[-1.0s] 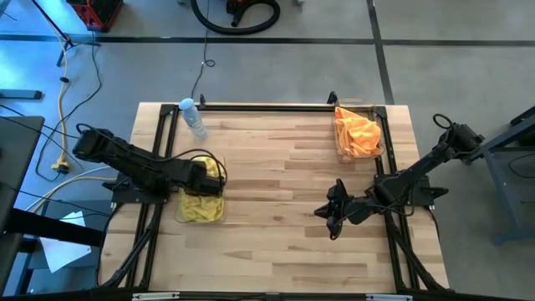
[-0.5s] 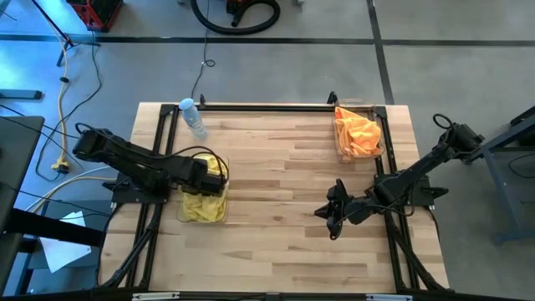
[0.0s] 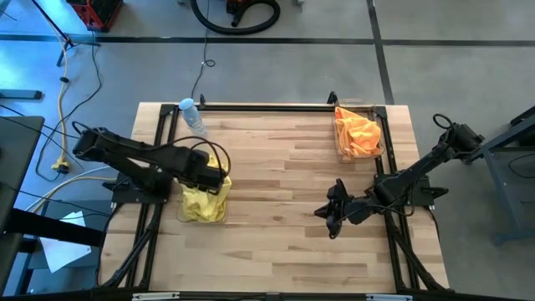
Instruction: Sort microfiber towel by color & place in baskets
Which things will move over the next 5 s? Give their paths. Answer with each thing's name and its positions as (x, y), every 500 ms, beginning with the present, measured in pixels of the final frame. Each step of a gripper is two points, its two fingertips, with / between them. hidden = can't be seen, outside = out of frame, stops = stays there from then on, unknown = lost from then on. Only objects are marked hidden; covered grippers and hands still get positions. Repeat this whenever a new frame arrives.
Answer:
robot's left gripper: (196, 181)/(203, 184) (209, 171)/(212, 177) (231, 185)/(231, 185) (211, 179)/(211, 179) (203, 180)/(203, 180) (209, 184)/(209, 184) stops
robot's right gripper: (315, 214)/(315, 213) (311, 207)/(311, 205) (302, 188)/(303, 187) (301, 179)/(301, 178) (301, 170)/(301, 169) (301, 169)/(301, 169) (303, 173)/(303, 173) (318, 178)/(318, 178) (333, 180)/(333, 180) (338, 174)/(338, 174) (337, 165)/(337, 165)

